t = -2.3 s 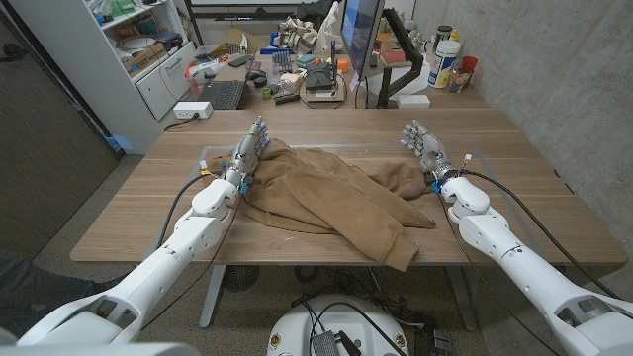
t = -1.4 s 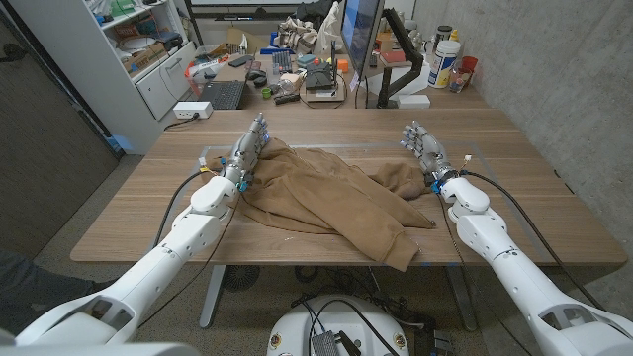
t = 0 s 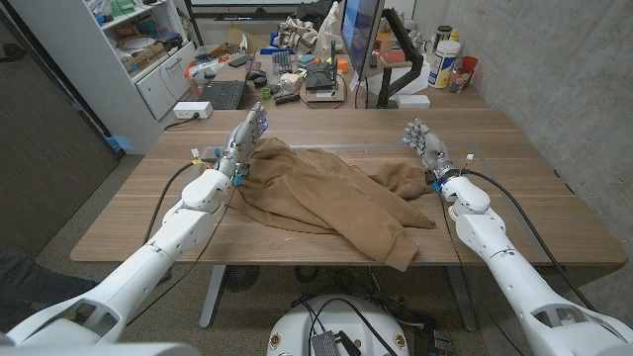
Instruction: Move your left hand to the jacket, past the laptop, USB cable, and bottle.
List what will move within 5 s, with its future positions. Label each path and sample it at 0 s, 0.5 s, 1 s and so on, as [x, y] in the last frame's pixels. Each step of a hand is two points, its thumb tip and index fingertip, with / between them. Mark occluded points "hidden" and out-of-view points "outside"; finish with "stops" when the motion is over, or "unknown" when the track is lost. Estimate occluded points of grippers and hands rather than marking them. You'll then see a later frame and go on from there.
left robot hand: [254, 111]/[259, 103] [253, 107]/[259, 98] [254, 103]/[259, 95] [257, 101]/[262, 92] [265, 95]/[267, 89] [274, 90]/[271, 85] [281, 91]/[276, 83] [287, 92]/[281, 82] [293, 93]/[285, 81] [298, 97]/[289, 83] [303, 102]/[293, 85]

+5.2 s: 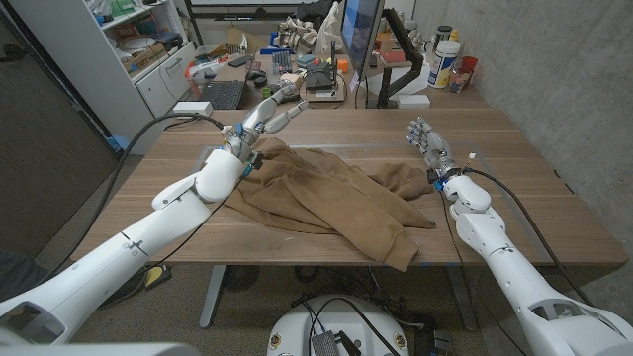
left robot hand: [306, 104]/[295, 86] [313, 110]/[299, 92] [318, 116]/[303, 98] [321, 122]/[307, 103] [321, 129]/[311, 110] [323, 133]/[313, 115] [324, 138]/[314, 120] [325, 144]/[314, 125] [325, 151]/[315, 133] [327, 158]/[318, 141] [329, 165]/[320, 148]

